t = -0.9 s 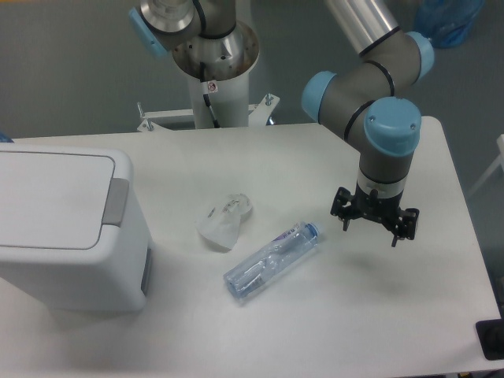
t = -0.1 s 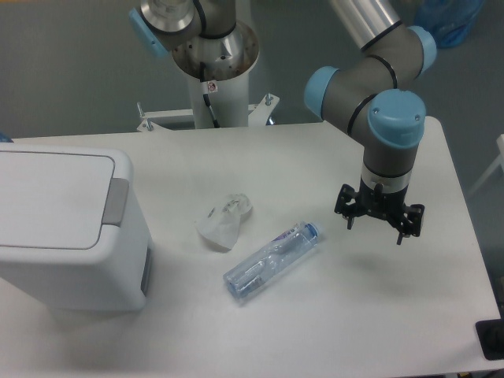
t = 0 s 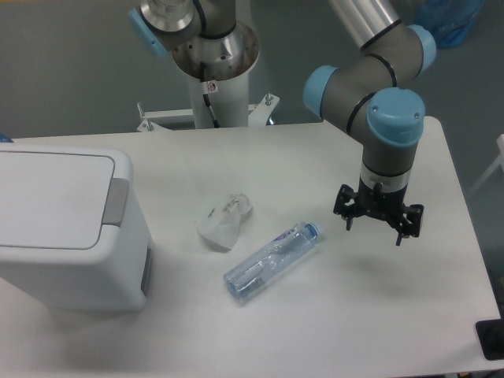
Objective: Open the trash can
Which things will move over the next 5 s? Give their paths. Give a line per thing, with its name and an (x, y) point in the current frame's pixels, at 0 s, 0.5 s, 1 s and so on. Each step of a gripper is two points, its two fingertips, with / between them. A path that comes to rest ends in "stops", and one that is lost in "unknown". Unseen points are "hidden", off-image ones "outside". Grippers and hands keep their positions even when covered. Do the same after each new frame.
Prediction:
gripper: (399, 239)/(354, 226) (377, 240)/(328, 229) (339, 238)/(285, 231) (272, 241)/(212, 231) (203, 222)/(138, 213) (200, 221)/(135, 214) (191, 217)/(126, 210) (196, 203)/(136, 198) (185, 213)/(124, 208) (180, 215)/(120, 210) (180, 216)/(121, 211)

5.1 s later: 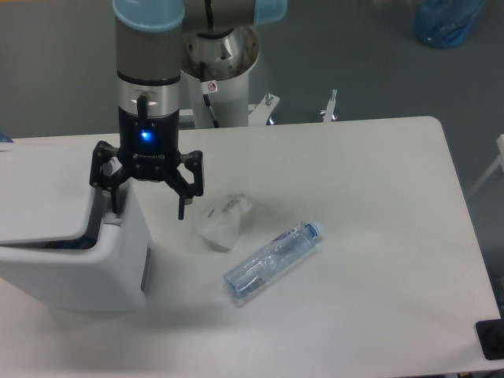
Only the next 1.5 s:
gripper: (180, 216)/(121, 211) (184, 215)/(124, 210) (229, 218)/(168, 216) (312, 237)/(258, 233)

